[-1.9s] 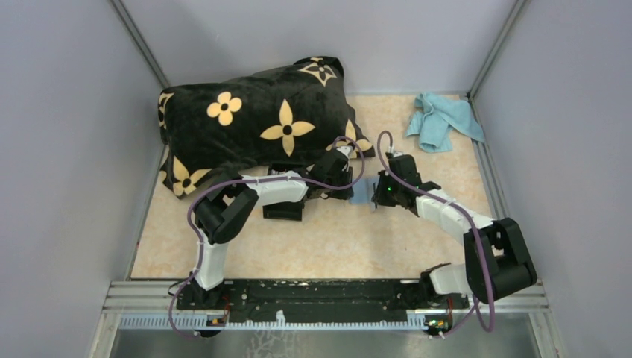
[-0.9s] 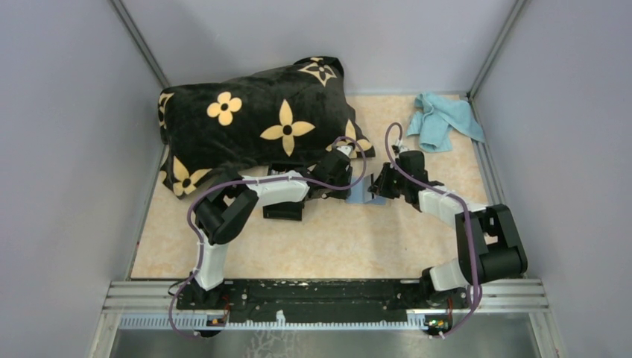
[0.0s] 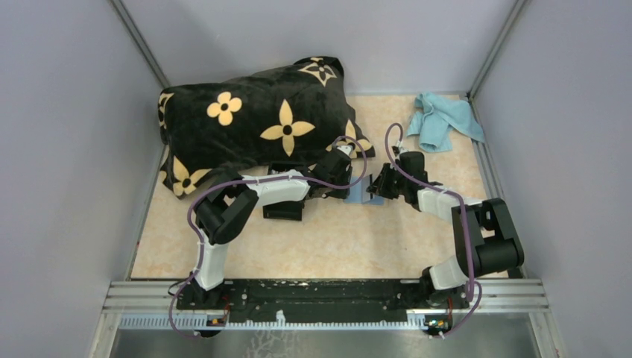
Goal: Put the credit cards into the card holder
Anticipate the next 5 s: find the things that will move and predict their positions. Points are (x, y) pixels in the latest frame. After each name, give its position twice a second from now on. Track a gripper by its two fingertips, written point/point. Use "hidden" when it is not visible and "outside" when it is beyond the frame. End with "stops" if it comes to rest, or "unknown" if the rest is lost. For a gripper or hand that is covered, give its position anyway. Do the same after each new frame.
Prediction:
robot's right gripper: (368, 189)/(368, 189) (367, 189)/(367, 189) (365, 189)/(365, 189) (365, 191)/(365, 191) (364, 194)/(364, 194) (363, 192)/(363, 192) (363, 192)/(363, 192) (363, 191)/(363, 191) (357, 192)/(357, 192) stops

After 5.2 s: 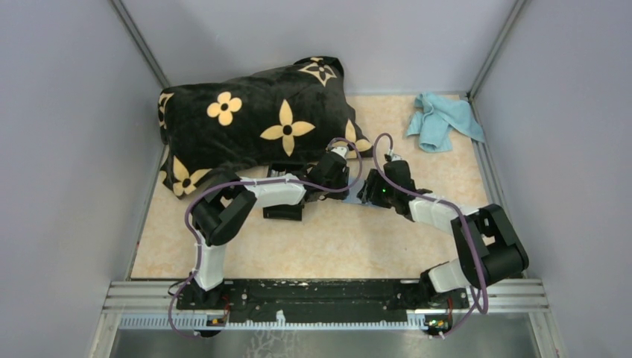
robot's left gripper: (342, 192)/(348, 193) (342, 192)/(348, 193) (342, 191)/(347, 193) (339, 192)/(345, 194) (330, 196)/(339, 197) (324, 195)/(333, 197) stops
robot's right gripper: (360, 195)/(371, 198) (363, 195)/(372, 198) (359, 193)/(366, 195) (354, 192)/(361, 193) stops

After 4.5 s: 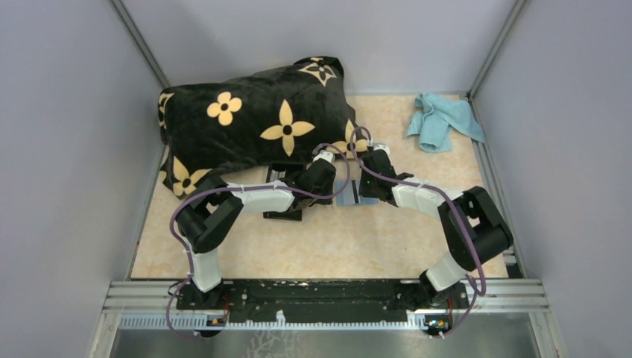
robot's left gripper: (327, 195)/(332, 195) (327, 194)/(333, 195) (328, 194)/(334, 195) (327, 193)/(335, 195) (319, 189)/(330, 190) (294, 181)/(307, 180) (256, 194)/(274, 188) (255, 201)/(269, 195) (268, 202)/(269, 201) (270, 202)/(271, 202) (269, 203)/(275, 200)
robot's right gripper: (361, 189)/(361, 189) (360, 191)/(360, 191) (353, 190)/(353, 190) (353, 189)/(353, 189) (349, 180)/(355, 180) (316, 153)/(324, 152) (285, 164)/(295, 162) (284, 167)/(293, 164) (278, 170)/(287, 168) stops

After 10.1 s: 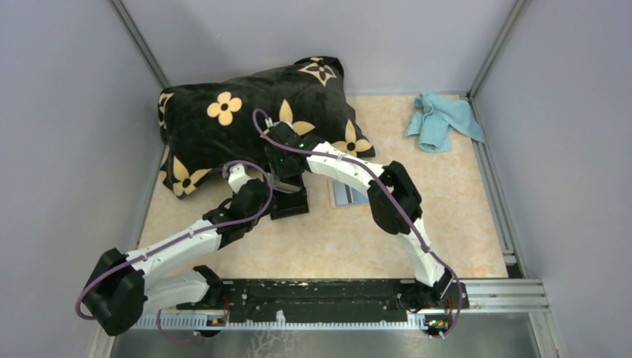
robot's right gripper: (275, 177)/(286, 174) (276, 178)/(284, 176) (276, 177)/(281, 175) (271, 173)/(276, 172) (270, 176)/(278, 174) (270, 176)/(282, 173) (271, 175)/(281, 173) (269, 177)/(277, 175) (268, 177)/(272, 176) stops

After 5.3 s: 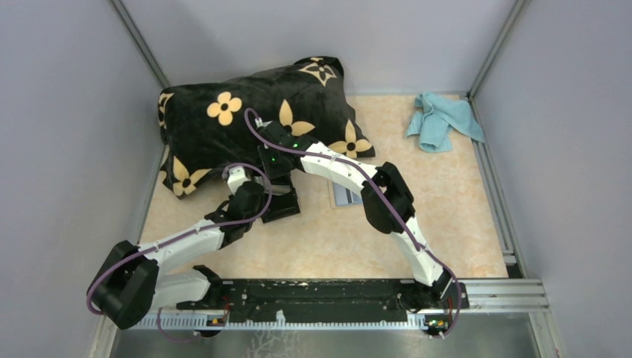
black credit card: (278, 184) (278, 184) (278, 184) (278, 184) (279, 184) (281, 182) (283, 180) (293, 180) (319, 189) (319, 213) (322, 214)
robot's left gripper: (259, 202)/(263, 200) (260, 201)/(263, 200) (260, 201)/(264, 200) (260, 201)/(264, 199) (260, 200)/(266, 198) (262, 193)/(271, 190) (264, 179)/(274, 176) (260, 175)/(275, 171) (293, 173)/(307, 180) (313, 194)/(320, 206) (322, 212)/(322, 212)
robot's right gripper: (265, 178)/(270, 176) (264, 178)/(269, 177) (265, 178)/(268, 177) (265, 177)/(268, 177) (267, 175)/(268, 174) (277, 173)/(277, 173) (283, 170)/(283, 170) (289, 168)/(289, 168) (325, 189)/(325, 189) (326, 205)/(326, 205) (330, 204)/(330, 204)

